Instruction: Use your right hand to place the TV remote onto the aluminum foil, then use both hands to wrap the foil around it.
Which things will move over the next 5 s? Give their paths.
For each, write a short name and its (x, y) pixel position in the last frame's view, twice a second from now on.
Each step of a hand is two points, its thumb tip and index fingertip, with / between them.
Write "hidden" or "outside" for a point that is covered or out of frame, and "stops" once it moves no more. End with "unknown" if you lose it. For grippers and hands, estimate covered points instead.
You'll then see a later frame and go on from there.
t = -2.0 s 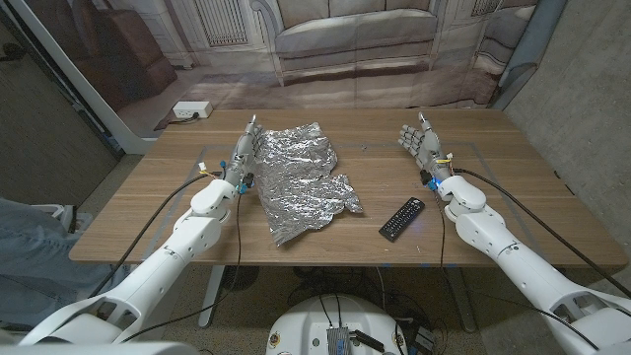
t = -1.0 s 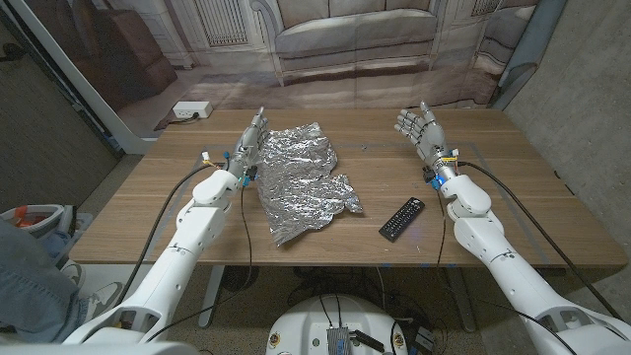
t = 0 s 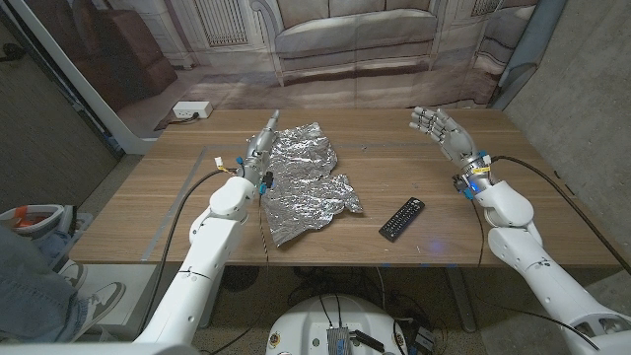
right robot hand: (439, 109)/(415, 108) (418, 132)/(421, 117) (420, 149)/(418, 130) (423, 166)/(415, 143) (419, 180)/(409, 155) (413, 192)/(402, 166) (408, 205)/(396, 177) (408, 216)/(394, 189) (409, 221)/(394, 196) (409, 224)/(393, 200) (407, 226)/(391, 204)

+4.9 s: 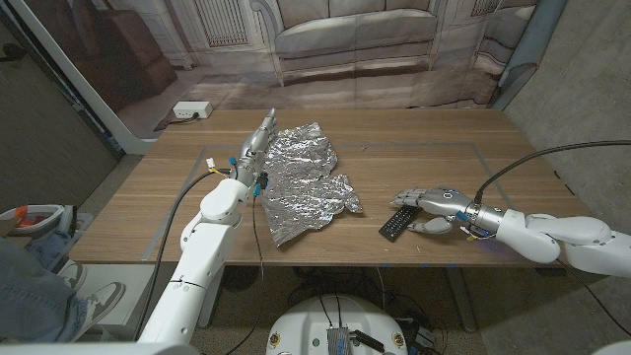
black TV remote: (401, 219) (397, 216) (398, 216) (397, 213) (397, 209) (392, 199) (380, 187) (353, 185) (332, 185) (319, 188) (313, 196)
right robot hand: (408, 227)/(391, 203) (404, 225)/(391, 207) (404, 223)/(392, 206) (403, 221)/(392, 204) (401, 217)/(392, 200) (397, 207)/(388, 190) (385, 195)/(376, 177) (358, 192)/(349, 175) (348, 189)/(332, 174) (338, 190)/(321, 174) (325, 190)/(310, 178)

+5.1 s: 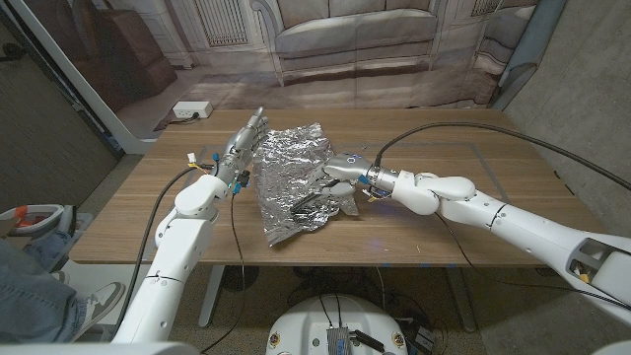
left robot hand: (261, 107)/(266, 117) (263, 106)/(268, 116) (265, 106)/(269, 116) (269, 114)/(267, 122) (272, 133)/(264, 132) (276, 161)/(263, 143) (285, 182)/(271, 156) (293, 194)/(280, 163) (296, 202)/(286, 168) (299, 210)/(292, 173) (299, 219)/(294, 181)
right robot hand: (322, 190)/(308, 179) (323, 192)/(308, 179) (325, 194)/(309, 179) (325, 197)/(312, 178) (325, 198)/(316, 177) (325, 196)/(317, 176) (331, 185)/(325, 162) (335, 170)/(331, 149) (336, 158)/(333, 140) (337, 146)/(335, 132) (338, 146)/(335, 133)

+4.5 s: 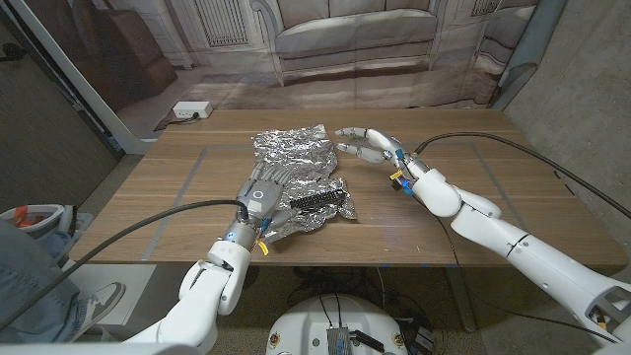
aluminum foil sheet: (298, 183) (298, 183) (298, 183) (298, 183) (299, 180) (302, 170) (305, 164) (309, 158) (314, 152) (315, 148) (314, 146)
left robot hand: (299, 210)/(292, 173) (299, 219)/(294, 181) (300, 228)/(296, 188) (302, 233)/(297, 195) (303, 229)/(299, 195) (300, 212)/(293, 192) (296, 197)/(286, 179) (296, 181)/(287, 167) (297, 165)/(289, 154) (297, 150)/(288, 141) (296, 136)/(286, 129)
right robot hand: (337, 146)/(335, 132) (338, 146)/(335, 133) (338, 145)/(334, 133) (340, 144)/(336, 133) (345, 143)/(341, 132) (352, 141)/(349, 131) (357, 139)/(354, 130) (359, 141)/(357, 133) (361, 143)/(359, 136) (365, 146)/(362, 139) (370, 149)/(367, 142)

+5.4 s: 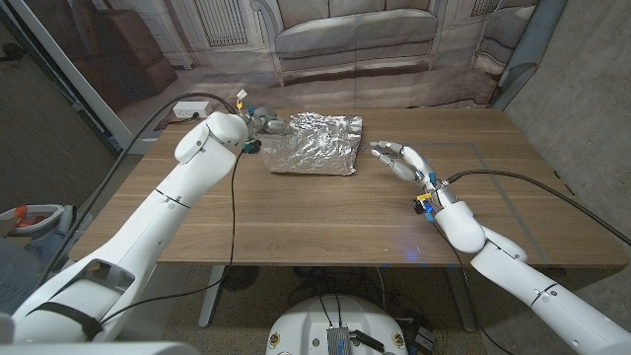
left robot hand: (293, 129)/(282, 120) (300, 121)/(289, 113) (306, 118)/(297, 110) (304, 121)/(298, 110) (302, 124)/(299, 110) (302, 132)/(302, 113) (302, 139)/(305, 115) (306, 149)/(309, 121) (313, 164)/(305, 137) (318, 172)/(309, 145) (322, 176)/(312, 149)

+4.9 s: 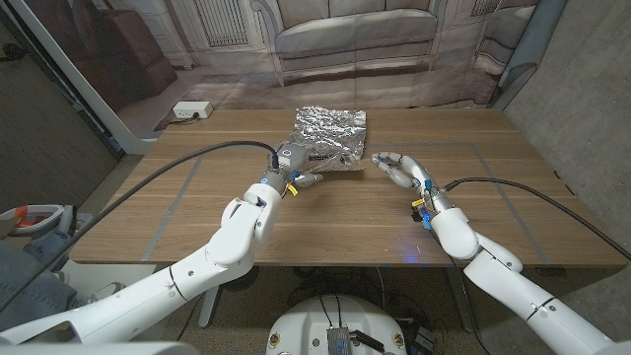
aluminum foil sheet: (324, 142) (324, 142) (324, 140) (324, 138) (324, 138) (324, 138) (324, 138) (325, 138) (327, 139) (330, 141) (338, 150)
left robot hand: (322, 177)/(313, 150) (321, 170)/(311, 147) (314, 157)/(304, 134) (311, 144)/(303, 121) (313, 135)/(308, 112) (312, 137)/(309, 115) (313, 143)/(309, 121) (316, 146)/(312, 125) (321, 150)/(316, 131) (325, 154)/(321, 138) (327, 159)/(324, 146)
right robot hand: (373, 160)/(372, 155) (375, 161)/(375, 156) (378, 162)/(378, 158) (382, 163)/(381, 159) (386, 164)/(385, 160) (388, 165)/(388, 161) (389, 164)/(389, 160) (390, 164)/(390, 160) (391, 163)/(390, 160) (391, 162)/(390, 159) (389, 158)/(389, 154)

